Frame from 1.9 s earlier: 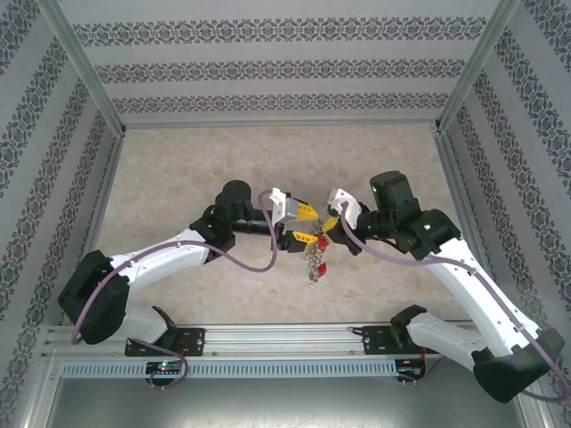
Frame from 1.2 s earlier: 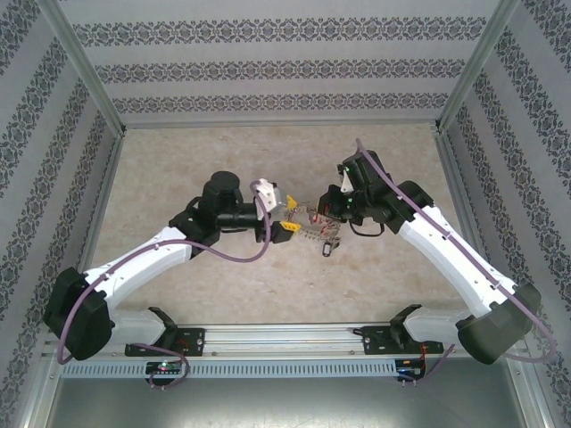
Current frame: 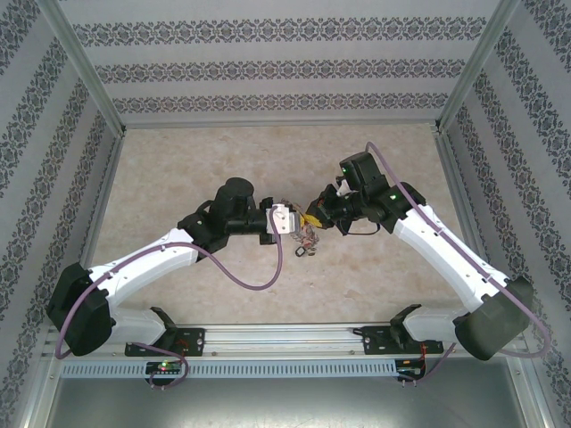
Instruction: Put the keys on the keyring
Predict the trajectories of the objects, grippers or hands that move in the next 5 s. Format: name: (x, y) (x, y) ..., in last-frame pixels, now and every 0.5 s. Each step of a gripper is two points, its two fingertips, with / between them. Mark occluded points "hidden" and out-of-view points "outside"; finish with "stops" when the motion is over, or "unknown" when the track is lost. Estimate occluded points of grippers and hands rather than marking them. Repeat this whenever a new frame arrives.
metal keyring disc with tagged keys: (300, 225) (297, 222) (300, 222) (303, 223) (304, 224) (304, 225) (302, 225) (300, 226) (301, 235) (303, 236) (306, 245)
robot's right gripper: (306, 217)/(306, 217) (306, 217)/(306, 217) (309, 211)/(309, 211) (309, 214)/(309, 215) (306, 216)/(306, 216) (306, 213)/(306, 214) (305, 212)/(305, 212) (304, 213)/(304, 213) (320, 205)/(325, 207) (314, 239)/(316, 228) (311, 240)/(311, 229)

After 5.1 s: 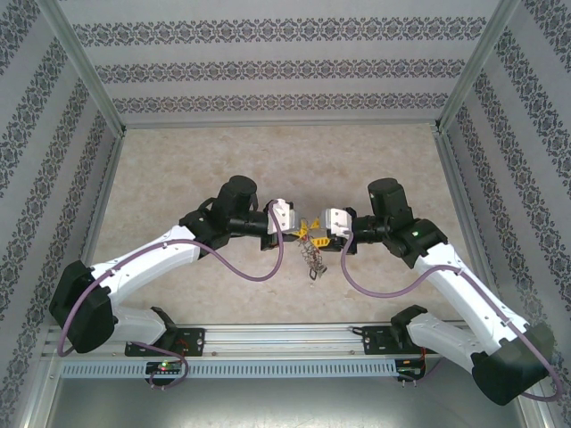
metal keyring disc with tagged keys: (307, 247) (303, 248) (309, 230) (308, 233) (308, 235) (307, 238) (306, 240) (306, 235) (308, 220) (308, 212) (306, 215)
robot's left gripper: (306, 231)/(306, 231) (307, 232)/(307, 233) (296, 217)/(297, 228) (296, 211)/(297, 224) (304, 220)/(304, 231) (304, 220)/(304, 227) (304, 224)/(304, 228) (303, 223)/(303, 223) (305, 207)/(305, 208) (305, 203)/(307, 209) (287, 190)/(293, 203)
robot's right gripper: (311, 241)/(311, 230) (309, 232)/(309, 232) (314, 222)/(314, 222) (312, 224)/(312, 223) (310, 226)/(310, 226) (310, 227)/(310, 227) (309, 229)/(309, 229) (307, 222)/(307, 222) (311, 195)/(311, 195) (308, 188)/(308, 188) (307, 188)/(307, 188)

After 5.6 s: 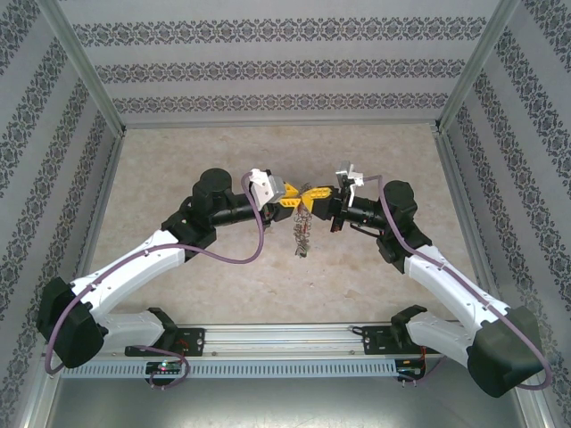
metal keyring disc with tagged keys: (302, 218) (302, 220) (300, 219) (298, 221) (297, 221) (296, 222) (294, 226) (292, 235) stops
robot's left gripper: (297, 193)/(300, 201) (294, 191)/(298, 200) (293, 196)/(297, 205) (286, 202)/(288, 211) (290, 204)/(291, 212) (288, 200)/(291, 210) (291, 208)/(291, 209) (289, 221)/(289, 221) (291, 232)/(291, 232) (292, 235)/(292, 236) (281, 219)/(281, 230)
robot's right gripper: (303, 197)/(303, 197) (301, 199)/(301, 199) (300, 200)/(300, 200) (299, 202)/(299, 202) (295, 203)/(295, 203) (294, 204)/(294, 204) (292, 206)/(292, 206) (298, 231)/(298, 223) (298, 242)/(297, 231) (294, 236)/(294, 236) (291, 222)/(291, 221)

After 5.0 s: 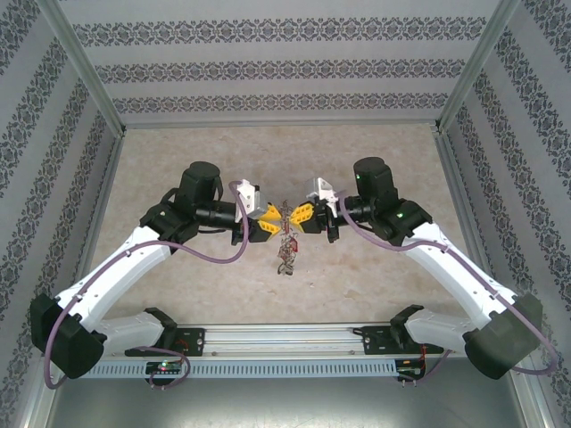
metal keyring disc with tagged keys: (287, 235) (286, 232) (283, 231) (281, 223) (280, 212) (280, 208) (281, 212) (282, 218) (284, 232) (281, 248) (273, 241)
robot's left gripper: (281, 219)/(281, 230) (280, 207)/(281, 218) (276, 211)/(277, 221) (275, 214)/(275, 215) (275, 203)/(276, 205) (276, 202)/(279, 213) (265, 196)/(269, 207) (275, 202)/(277, 208) (273, 205)/(275, 212) (253, 188)/(259, 196) (211, 182)/(223, 187)
robot's right gripper: (291, 221)/(291, 221) (289, 217)/(289, 217) (284, 220)/(284, 220) (280, 210)/(280, 209) (275, 195)/(275, 195) (276, 194)/(276, 194) (281, 197)/(281, 197) (280, 204)/(280, 203) (285, 215)/(285, 215) (289, 237)/(289, 236) (257, 225)/(257, 225)

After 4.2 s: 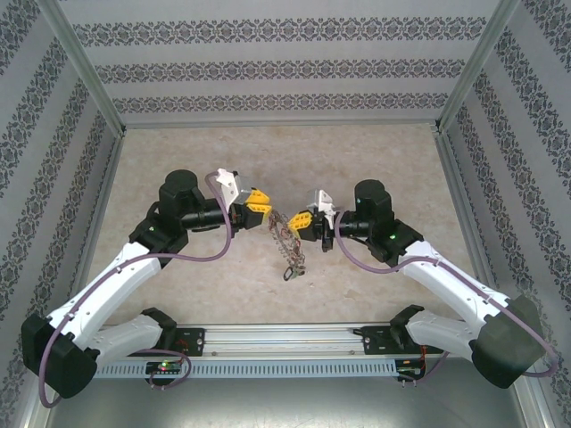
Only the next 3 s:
metal keyring disc with tagged keys: (285, 241) (278, 252) (269, 233) (275, 227) stops
robot's left gripper: (269, 201)/(272, 209) (234, 185)/(243, 193) (207, 183)/(219, 188) (206, 197)/(218, 200) (187, 194)/(219, 199) (169, 199)/(203, 201) (172, 206)/(203, 208)
robot's right gripper: (289, 226)/(289, 226) (277, 240)/(277, 240) (264, 217)/(264, 217) (299, 213)/(303, 209) (318, 192)/(329, 184) (365, 187)/(399, 181) (371, 205)/(401, 204)

